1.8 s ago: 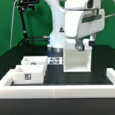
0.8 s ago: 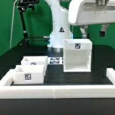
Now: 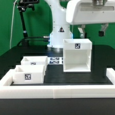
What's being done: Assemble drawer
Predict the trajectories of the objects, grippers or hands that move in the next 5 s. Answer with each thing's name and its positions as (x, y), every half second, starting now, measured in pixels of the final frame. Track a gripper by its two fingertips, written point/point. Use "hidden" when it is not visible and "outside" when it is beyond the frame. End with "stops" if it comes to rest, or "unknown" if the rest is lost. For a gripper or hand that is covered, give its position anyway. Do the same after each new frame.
white drawer housing: (77, 55) (77, 55) (77, 55) (77, 55) (77, 55) (76, 55) (76, 56) (76, 56) (76, 58) (76, 60) (74, 63)
gripper: (85, 37)/(99, 36) (81, 35)/(98, 35) (82, 36)/(98, 36) (82, 41)/(97, 40) (81, 44)/(96, 43) (86, 44)/(90, 44) (88, 44)/(89, 44) (87, 44)/(88, 44) (88, 44)/(88, 44) (87, 46)/(87, 46) (85, 47)/(86, 47)

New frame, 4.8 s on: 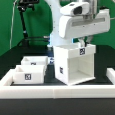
white drawer housing: (75, 63) (74, 63) (69, 63) (73, 62) (77, 62) (80, 63) (84, 64) (86, 64) (90, 64) (94, 65) (98, 66)
gripper: (85, 47)/(86, 47) (85, 47)/(86, 47) (85, 49)/(86, 49) (87, 50)/(88, 50) (90, 51)/(91, 51) (91, 51)/(92, 51) (93, 53)/(94, 53) (93, 53)/(94, 53) (99, 54)/(100, 54) (100, 54)/(100, 54) (104, 55)/(104, 55)

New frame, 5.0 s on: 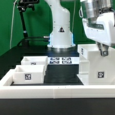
white drawer housing: (98, 66) (99, 67) (100, 69) (101, 70) stops
gripper: (104, 55)/(104, 55) (105, 56)/(105, 56) (105, 57)/(106, 57) (108, 59)/(109, 59) (108, 59)/(110, 60) (105, 57)/(114, 61) (105, 56)/outside (90, 39)/(106, 37) (89, 39)/(105, 38) (60, 43)/(80, 40) (44, 49)/(63, 48)

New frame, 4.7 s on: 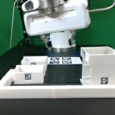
white drawer with knob: (29, 74) (29, 74) (29, 74) (29, 74) (29, 74) (29, 74) (29, 74) (29, 74) (29, 74) (30, 74) (31, 73)
gripper: (49, 47)/(68, 46) (44, 50)/(63, 48) (39, 56)/(58, 55) (33, 63)/(52, 63) (33, 64)/(52, 63) (34, 69)/(52, 69) (34, 73)/(51, 73) (36, 74)/(53, 74) (41, 74)/(47, 74) (44, 74)/(45, 74) (44, 74)/(45, 74)

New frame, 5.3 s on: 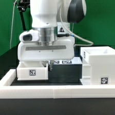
white drawer with knob: (33, 71) (35, 68) (41, 70) (48, 72) (54, 75) (55, 76) (63, 77) (66, 78) (72, 79) (74, 79) (77, 80)
gripper: (47, 70)/(48, 70) (47, 68)/(48, 67) (48, 68)/(49, 68) (47, 69)/(47, 68) (51, 73)/(51, 72) (49, 73)/(50, 73) (56, 75)/(56, 74) (59, 75)/(59, 75) (64, 76)/(63, 76) (64, 76)/(64, 76) (67, 77)/(67, 76)

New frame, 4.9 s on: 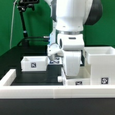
gripper: (67, 77)/(66, 76) (67, 77)/(67, 76) (68, 77)/(68, 76) (71, 76)/(71, 76) (67, 77)/(67, 76) stops

